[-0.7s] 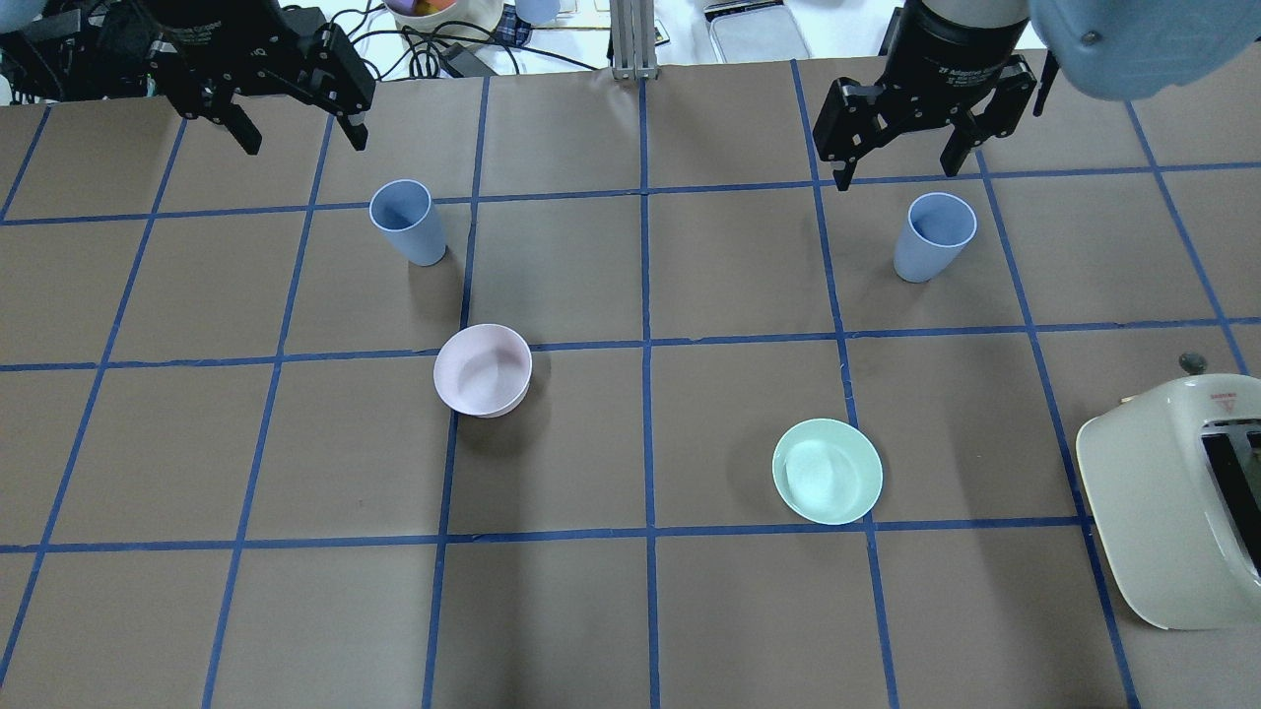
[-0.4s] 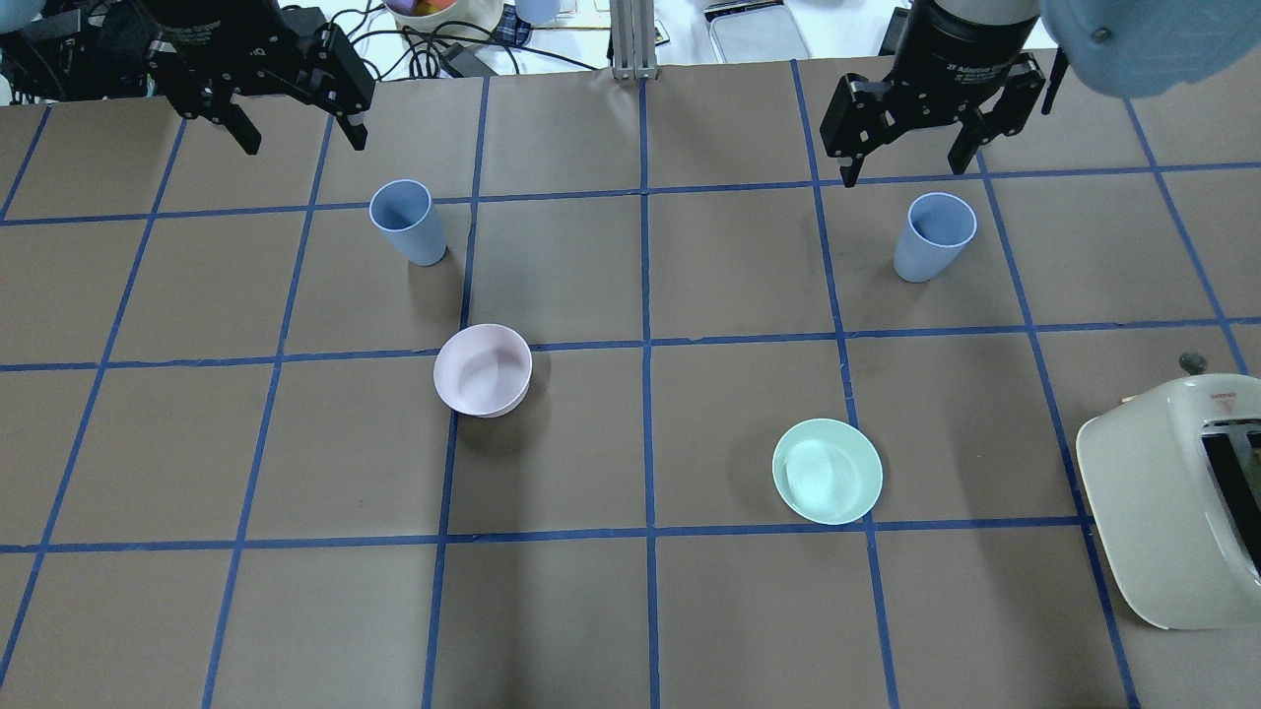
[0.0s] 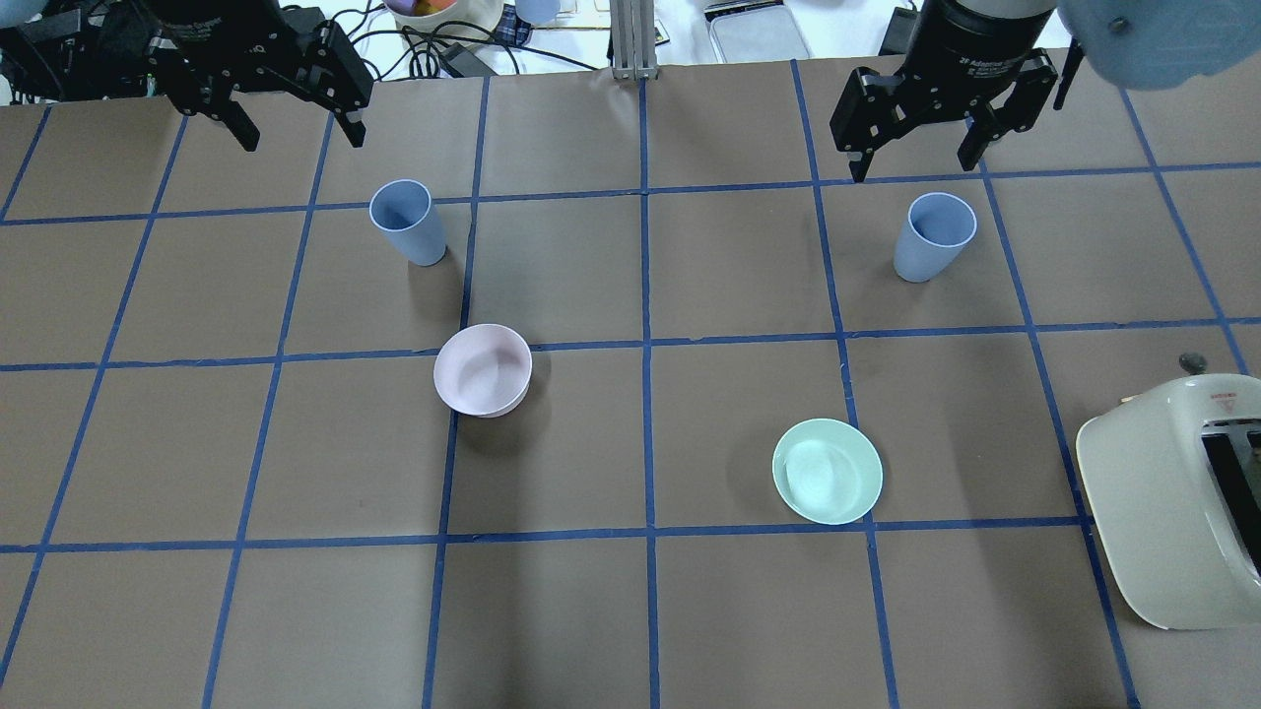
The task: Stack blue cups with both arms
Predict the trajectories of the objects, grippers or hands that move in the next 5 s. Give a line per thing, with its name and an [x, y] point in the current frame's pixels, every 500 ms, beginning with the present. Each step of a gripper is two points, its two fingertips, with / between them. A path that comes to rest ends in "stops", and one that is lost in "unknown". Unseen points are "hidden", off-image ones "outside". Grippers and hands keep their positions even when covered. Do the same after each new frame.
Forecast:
blue cup: [408, 223] [408, 223] [408, 223] [408, 223] [412, 213] [484, 197] [560, 219] [628, 252] [644, 260] stops
blue cup: [934, 236] [934, 236] [934, 236] [934, 236] [934, 236] [934, 236] [934, 236] [934, 236] [934, 236] [931, 228] [858, 212]
robot's left gripper: [259, 144]/[356, 139] [291, 115]/[377, 111] [379, 149]/[448, 150] [410, 196]/[464, 197] [430, 203]/[434, 204] [488, 174]/[491, 175] [635, 215]/[638, 215] [661, 249]/[671, 251] [584, 204]/[655, 210] [464, 154]/[555, 154] [379, 195]/[473, 191]
robot's right gripper: [859, 175]/[958, 165] [864, 166]/[965, 155] [870, 162]/[970, 150] [913, 142]/[1010, 134] [975, 127]/[1060, 119] [966, 152]/[1043, 147] [957, 179]/[1030, 175] [951, 212]/[1020, 207] [947, 232]/[1003, 229] [958, 225]/[966, 225] [957, 175]/[960, 176]

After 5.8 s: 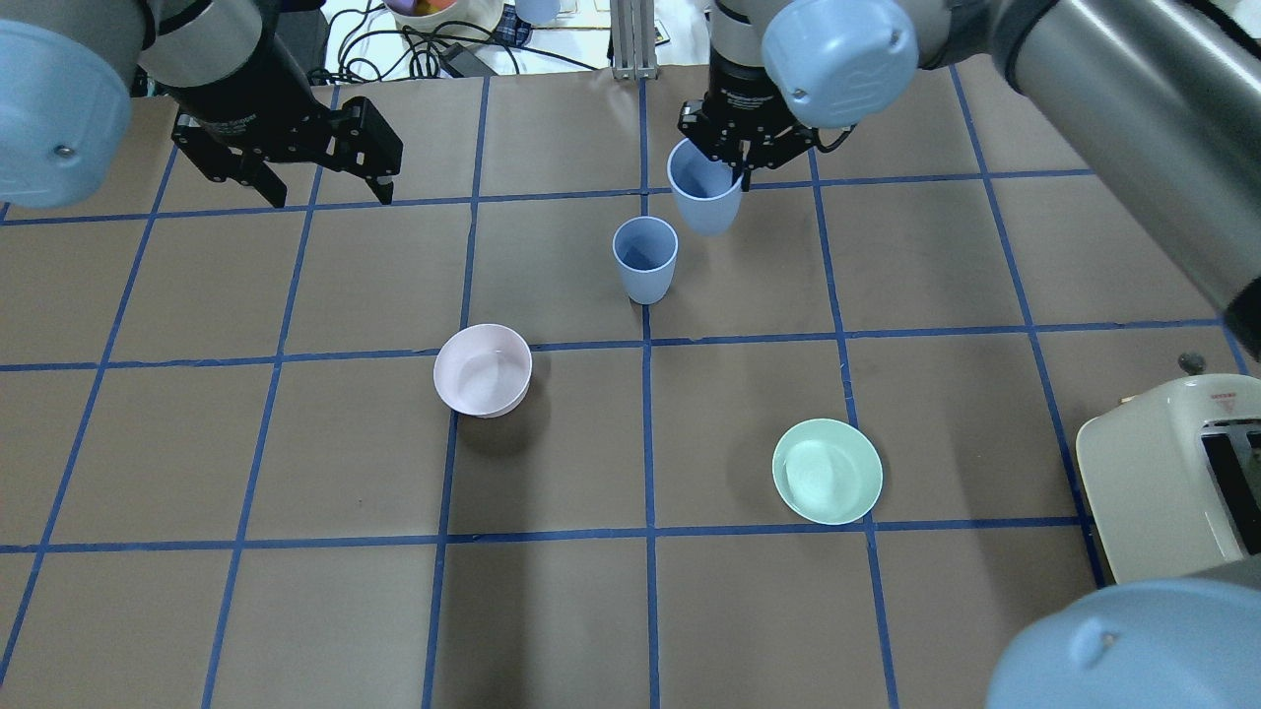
blue cup: [703, 185] [633, 191] [634, 206] [636, 213] [640, 216] [652, 221] [645, 232] stops
robot's right gripper: [743, 184]/[746, 184] [667, 191]/[671, 191] [669, 208]/[673, 208] [671, 209]/[675, 210] [673, 212]/[677, 213] [678, 210]/[693, 212] [667, 164]/[736, 171] [793, 103]/[881, 99] [863, 142]/[962, 127] [861, 170]/[959, 155] [871, 157]/[971, 146]

